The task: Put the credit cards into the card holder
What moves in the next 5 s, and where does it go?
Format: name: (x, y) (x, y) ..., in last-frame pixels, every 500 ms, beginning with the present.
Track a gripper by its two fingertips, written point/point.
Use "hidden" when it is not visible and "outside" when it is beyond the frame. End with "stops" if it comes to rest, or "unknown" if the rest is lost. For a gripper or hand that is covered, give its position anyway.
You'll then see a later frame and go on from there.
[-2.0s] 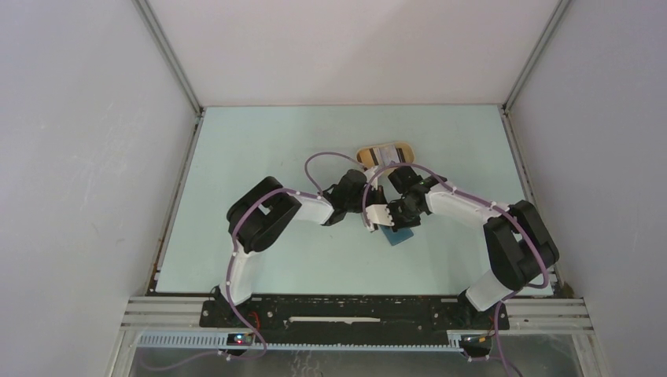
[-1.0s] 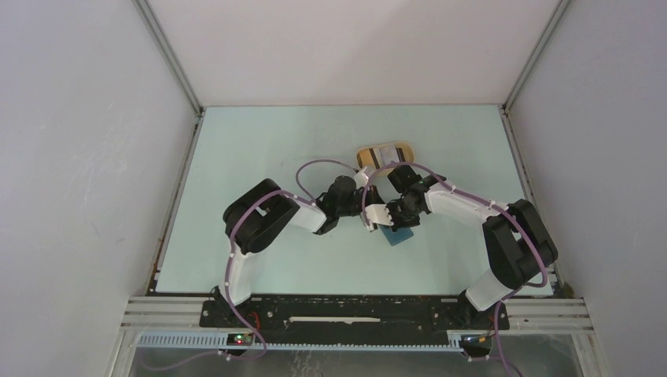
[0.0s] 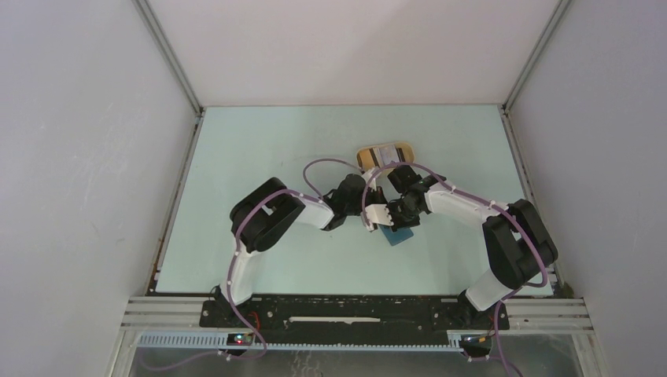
robot's left gripper: (400, 220)/(400, 220) (399, 221)/(399, 221) (399, 221)/(399, 221) (396, 222)/(396, 222) (396, 222)/(396, 222) (396, 222)/(396, 222) (396, 222)/(396, 222) (394, 223)/(394, 223) (385, 230)/(386, 230) (388, 229)/(388, 229) (395, 226)/(395, 226)

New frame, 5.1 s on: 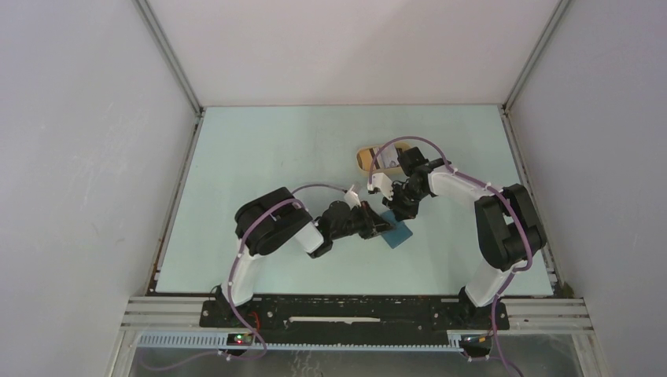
robot's left gripper: (395, 226)/(395, 226) (397, 220)/(397, 220) (396, 222)/(396, 222) (396, 223)/(396, 223) (394, 223)/(394, 223) (394, 224)/(394, 224) (394, 224)/(394, 224) (395, 225)/(395, 225) (380, 206)/(383, 205) (296, 181)/(322, 187) (257, 192)/(285, 197)
robot's right gripper: (396, 220)/(396, 220) (396, 220)/(396, 220) (396, 220)/(396, 220) (396, 220)/(396, 220) (396, 220)/(396, 218) (398, 207)/(398, 207) (392, 225)/(392, 225) (396, 216)/(396, 216) (413, 199)/(414, 196) (450, 189)/(473, 168) (454, 181)/(481, 166)

